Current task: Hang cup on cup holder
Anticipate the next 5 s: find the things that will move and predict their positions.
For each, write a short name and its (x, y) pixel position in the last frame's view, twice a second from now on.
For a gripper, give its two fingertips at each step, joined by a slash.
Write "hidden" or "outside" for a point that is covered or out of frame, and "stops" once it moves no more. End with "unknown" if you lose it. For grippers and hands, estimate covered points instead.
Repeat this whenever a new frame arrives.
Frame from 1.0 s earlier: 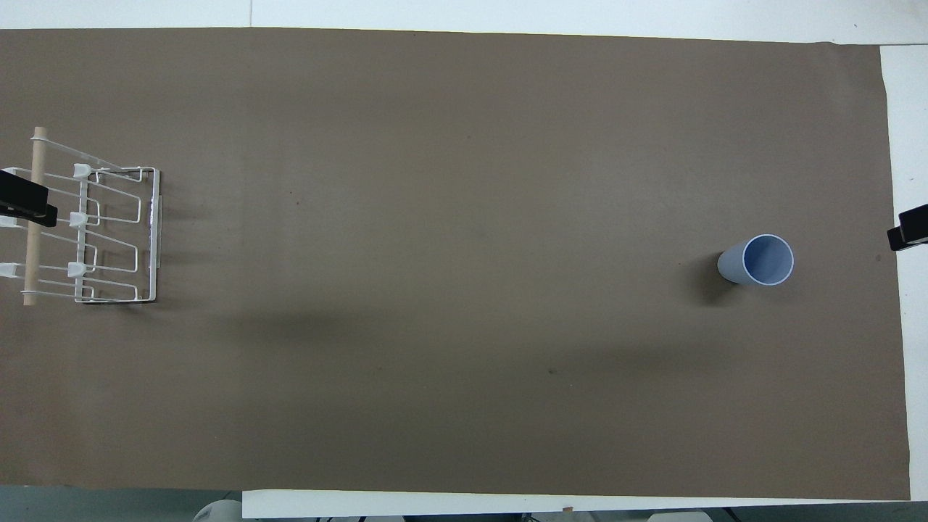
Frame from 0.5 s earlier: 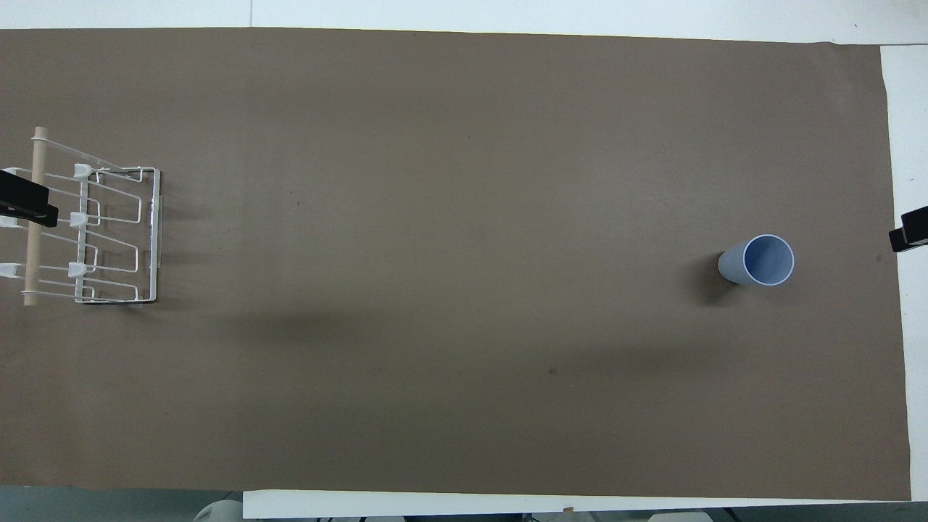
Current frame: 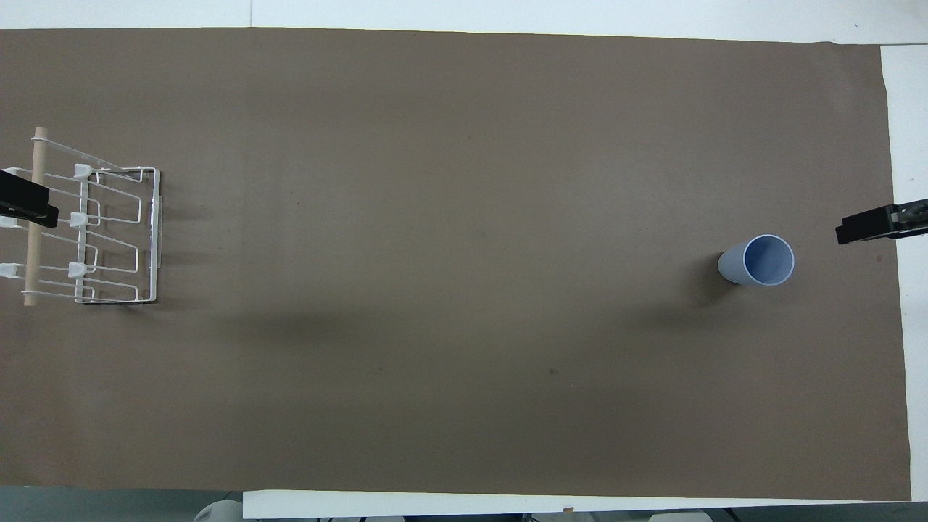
blue plastic cup: (757, 261) (757, 261) (756, 261) (758, 267) (663, 239) (484, 222) (326, 250) (284, 266) (281, 266) (262, 261) (194, 245)
robot's left gripper: (48, 219)/outside (50, 220)/outside (51, 227)/outside (52, 229)/outside (51, 228)/outside (88, 210)/(15, 250) (164, 188)/(131, 266) (250, 223)/(230, 300) (282, 239)/(269, 294) (271, 232)/(258, 288) (149, 200)/(126, 251)
robot's right gripper: (914, 227)/(842, 236) (846, 255)/(795, 265) (820, 250)/(778, 259) (782, 259)/(774, 261) (717, 243)/(715, 243) (510, 224)/(509, 224) (330, 275)/(327, 273) (309, 285)/(306, 283) (309, 285)/(306, 283) (335, 273)/(311, 253) (520, 205)/(478, 180)

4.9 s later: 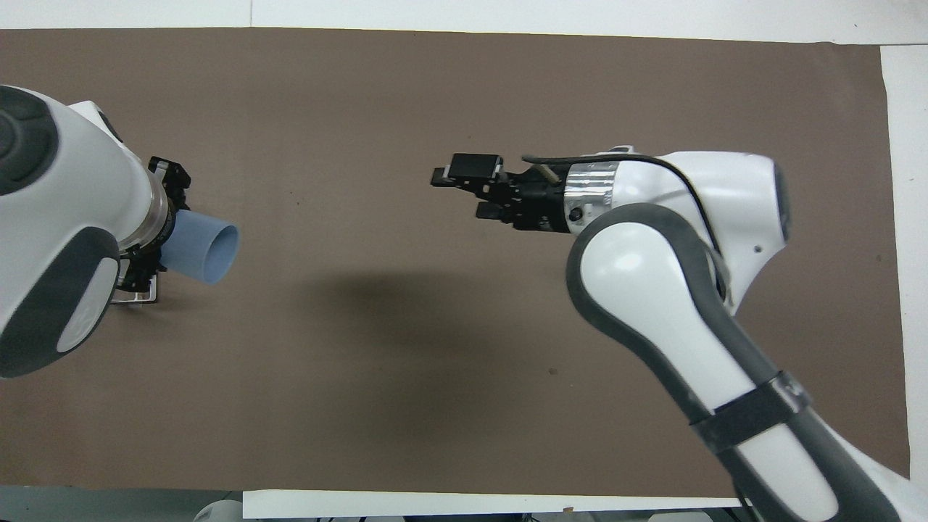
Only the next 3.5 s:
blue plastic cup: (194, 245) hidden (15, 130) (20, 130) (59, 146) hidden (106, 183) (106, 183)
robot's left gripper: (181, 213)/(162, 265) (56, 155)/(20, 199) (11, 112)/outside (13, 112)/outside (48, 131)/(34, 176) (66, 102)/(50, 161) (21, 110)/outside outside
robot's right gripper: (469, 212)/(429, 182) (702, 224)/(645, 220) (844, 217)/(771, 211) (854, 223)/(777, 218) (878, 218)/(796, 214) (898, 219)/(815, 212) stops

